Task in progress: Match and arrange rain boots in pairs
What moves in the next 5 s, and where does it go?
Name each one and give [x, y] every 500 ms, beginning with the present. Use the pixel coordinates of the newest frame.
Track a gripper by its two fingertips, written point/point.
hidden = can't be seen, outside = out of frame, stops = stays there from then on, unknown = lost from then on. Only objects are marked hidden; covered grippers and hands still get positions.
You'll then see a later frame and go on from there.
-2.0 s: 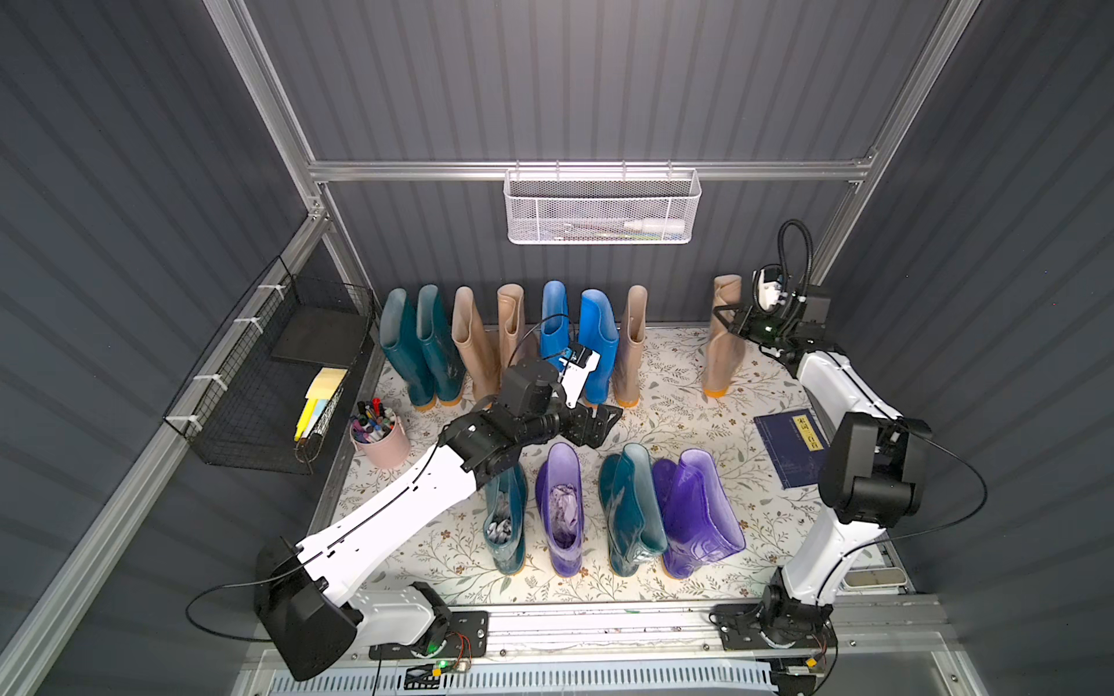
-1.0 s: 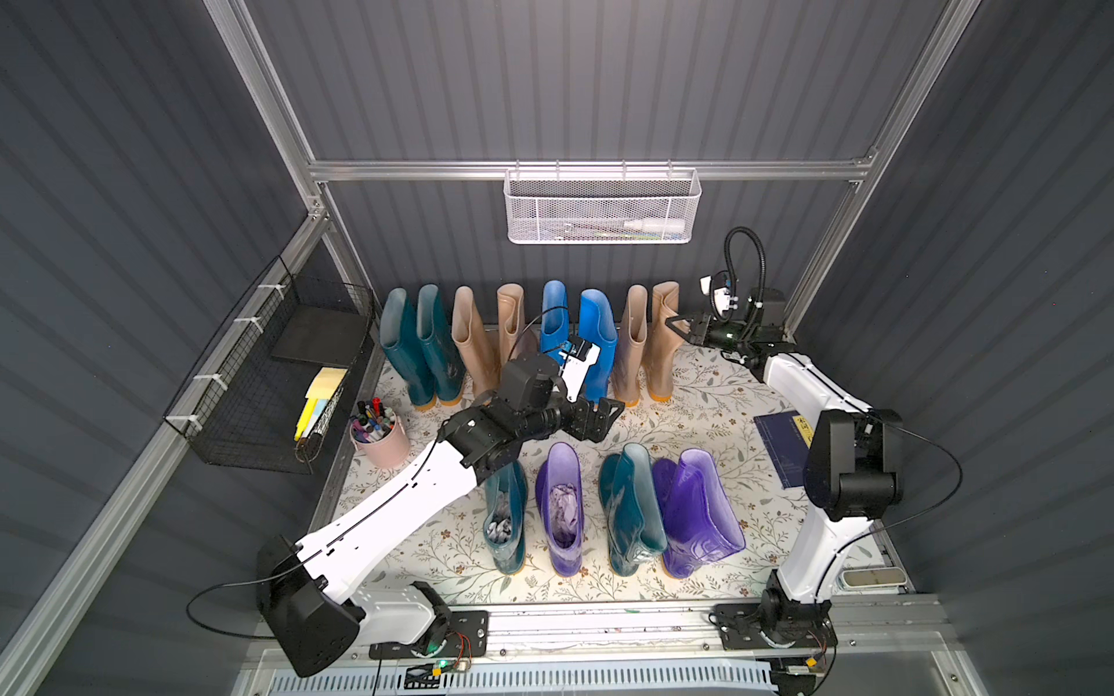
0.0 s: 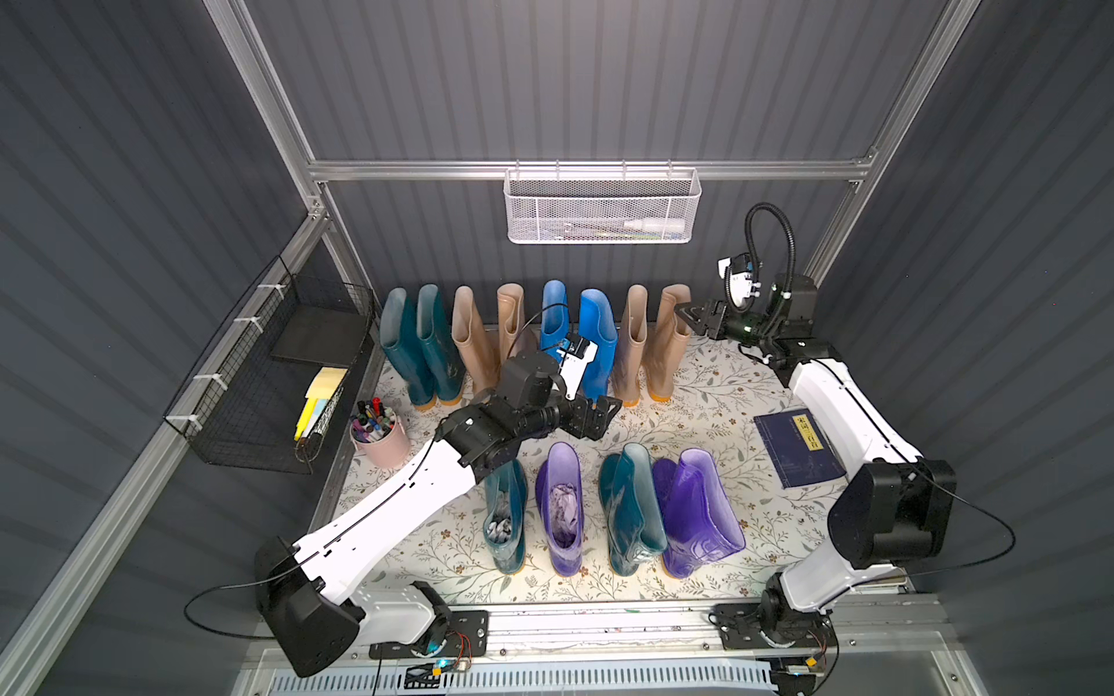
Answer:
purple rain boot: [559, 508] [559, 508] [559, 508] [559, 508] [559, 508] [559, 508] [558, 509] [558, 511] [558, 504] [564, 459] [588, 389]
robot's left gripper: [582, 384]/[620, 403] [545, 370]/[588, 394] [521, 395]/[564, 414] [512, 419]/[551, 435] [473, 411]/[519, 420] [442, 415]/[496, 423] [426, 424]/[482, 431] [426, 425]/[481, 432] [424, 426]/[480, 433] [425, 427]/[480, 434] [443, 410]/[496, 420]
robot's right gripper: [676, 309]/[686, 309] [671, 364]/[688, 357] [689, 421]/[711, 413] [655, 444]/[675, 431] [577, 460]/[609, 440] [545, 468]/[585, 449] [536, 494]/[577, 475] [542, 502]/[578, 486] [559, 497]/[562, 496] [564, 464]/[566, 463] [590, 372]/[592, 372]

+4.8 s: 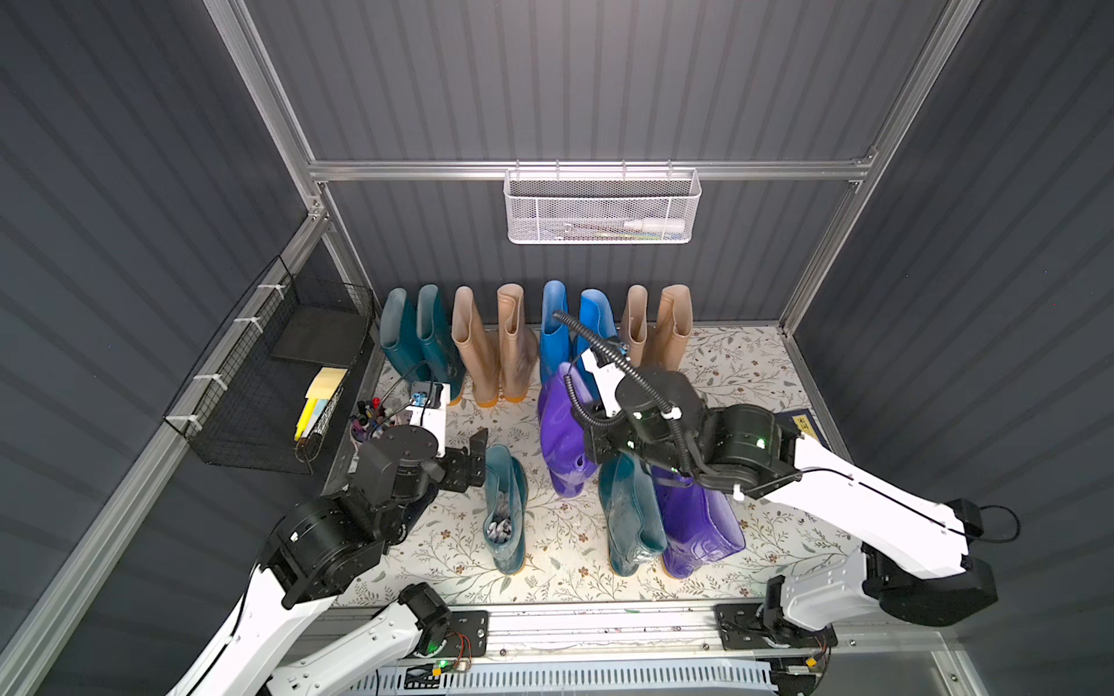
purple rain boot: [567, 432] [635, 324] [735, 317] [733, 349] [719, 359] [706, 347] stops
robot's left gripper: [432, 424]/[486, 432] [459, 401]/[510, 413] [503, 368]/[551, 389] [534, 360]/[579, 385] [537, 373]/[581, 391] [535, 363]/[578, 376] [534, 363]/[578, 376] [536, 361]/[580, 374] [541, 362]/[587, 377] [551, 363]/[595, 382] [568, 366]/[605, 392]
robot's right gripper: [572, 412]/[575, 411] [649, 309]/[651, 308] [747, 295]/[750, 295] [766, 340]/[768, 340] [731, 330]/[732, 330] [714, 321]/[715, 321] [707, 316]/[708, 316] [703, 313]/[713, 310] [702, 303]/[720, 300] [707, 293]/[729, 290] [704, 322]/[732, 317]

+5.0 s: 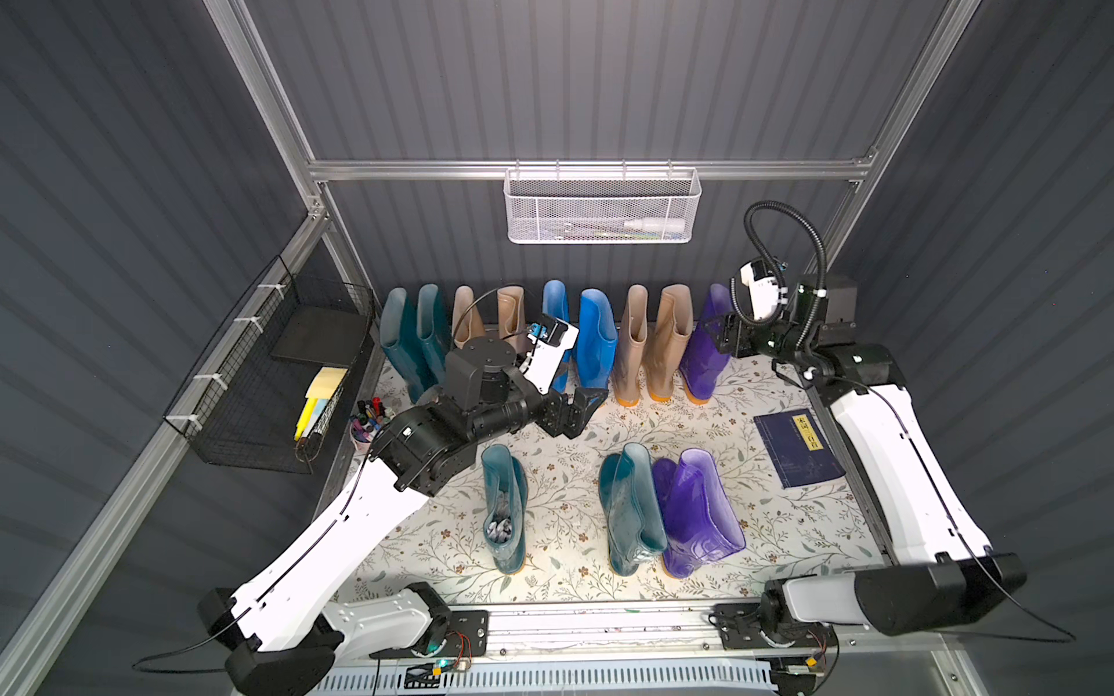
purple rain boot: [696, 513] [696, 513] [696, 513] [696, 513] [698, 514] [708, 510] [735, 483] [756, 458] [758, 423] [753, 392] [748, 363]
robot's left gripper: [568, 366]/[605, 391] [584, 399]/[613, 429] [587, 403]/[616, 434] [587, 404]/[616, 434] [585, 404]/[614, 433] [583, 404]/[613, 433] [580, 404]/[610, 434] [578, 405]/[608, 434] [573, 406]/[603, 436] [564, 410]/[595, 440] [563, 411]/[594, 440]
robot's right gripper: [704, 321]/[732, 317] [721, 396]/[754, 385] [709, 475]/[738, 466] [683, 501]/[712, 490] [688, 500]/[707, 493] [712, 493]/[713, 492] [742, 466]/[743, 466] [772, 446]/[773, 446] [777, 399]/[778, 399] [765, 364]/[766, 364] [763, 346]/[764, 346]

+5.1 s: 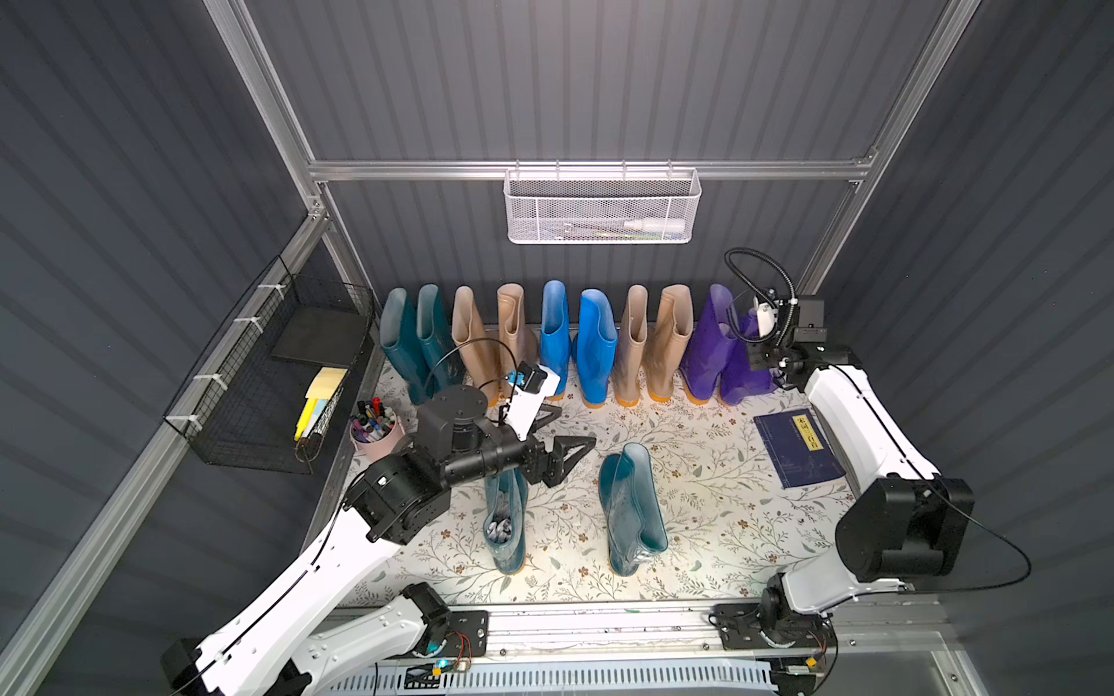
robot's right gripper: [762, 343]/[763, 343] [754, 325]/[769, 322] [752, 324]/[781, 322] [753, 335]/[765, 335] [765, 328]/[767, 328] [757, 312]/[759, 312] [743, 306]/[746, 305] [744, 308]/[759, 304] [747, 308]/[772, 307] [747, 317]/[774, 319] [750, 329]/[761, 330]

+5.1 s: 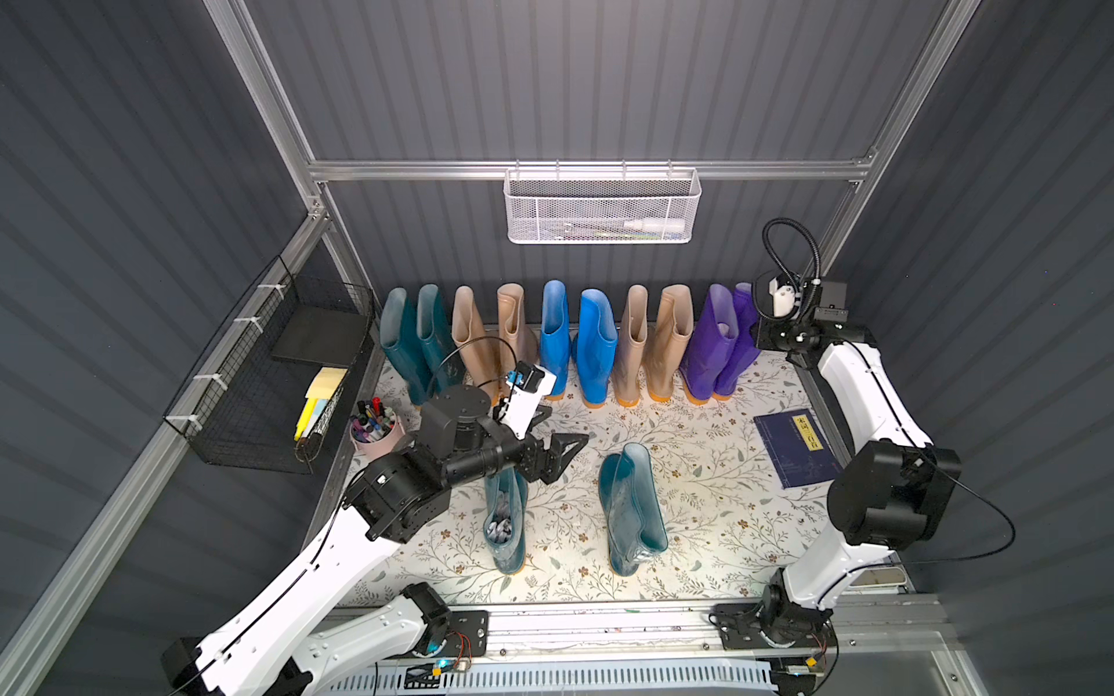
glossy teal rain boot: [505, 508] [505, 508] [505, 508] [505, 508] [505, 508] [505, 508] [505, 508] [505, 508] [505, 508] [510, 508] [530, 497]
robot's left gripper: [553, 411]/[587, 437] [554, 411]/[588, 437] [554, 411]/[588, 437] [553, 410]/[586, 436] [544, 407]/[580, 431] [513, 399]/[556, 416] [460, 450]/[509, 455] [471, 487]/[517, 490] [499, 488]/[521, 490] [518, 488]/[519, 488] [522, 469]/[523, 470]
robot's right gripper: [751, 330]/[759, 331] [759, 329]/[762, 329] [762, 329]/[766, 329] [761, 325]/[770, 324] [755, 318]/[776, 318] [750, 313]/[776, 314] [708, 337]/[734, 335] [701, 348]/[726, 346] [684, 384]/[708, 383] [695, 415]/[719, 418] [696, 415]/[720, 419]

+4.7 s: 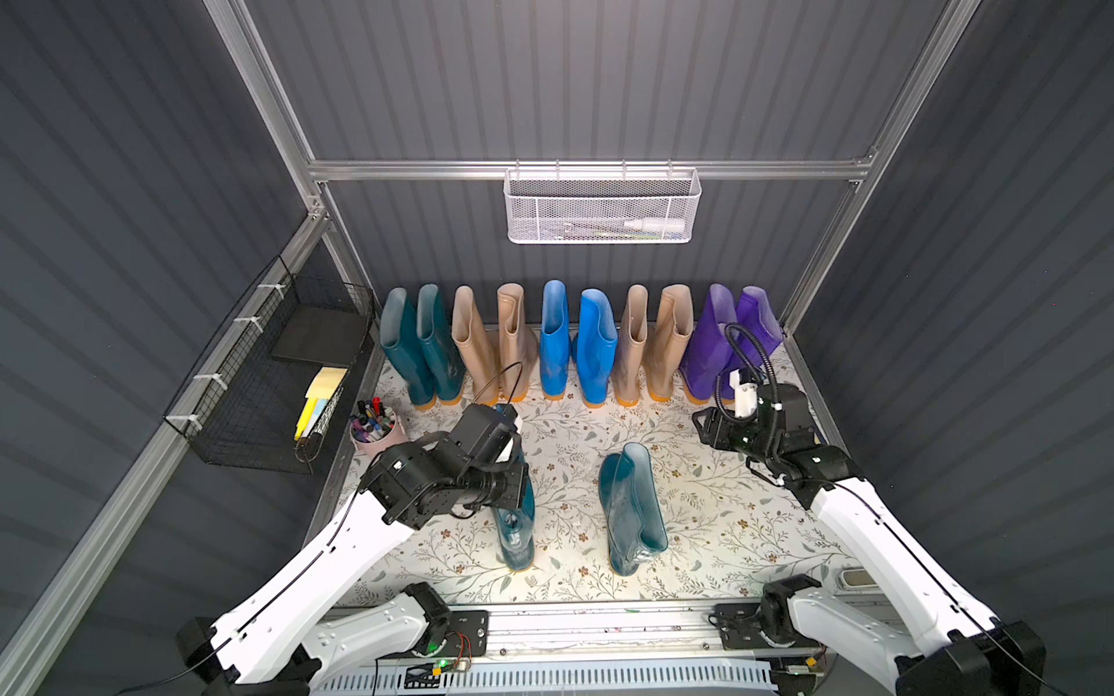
glossy teal rain boot: [513, 505] [541, 492] [554, 440] [566, 445] stops
robot's left gripper: [521, 482]/[522, 482] [529, 460]/[530, 460] [554, 415]/[555, 416] [562, 413]/[563, 414] [561, 420]/[563, 420] [560, 411]/[579, 417] [552, 390]/[588, 401] [537, 390]/[578, 406] [523, 396]/[565, 412] stops
robot's right gripper: [695, 416]/[719, 420] [696, 416]/[720, 419] [696, 417]/[720, 420] [697, 418]/[721, 421] [697, 418]/[722, 422] [697, 419]/[721, 423] [690, 423]/[715, 425] [658, 447]/[685, 439] [628, 470]/[658, 457] [629, 467]/[660, 454] [610, 479]/[639, 466]

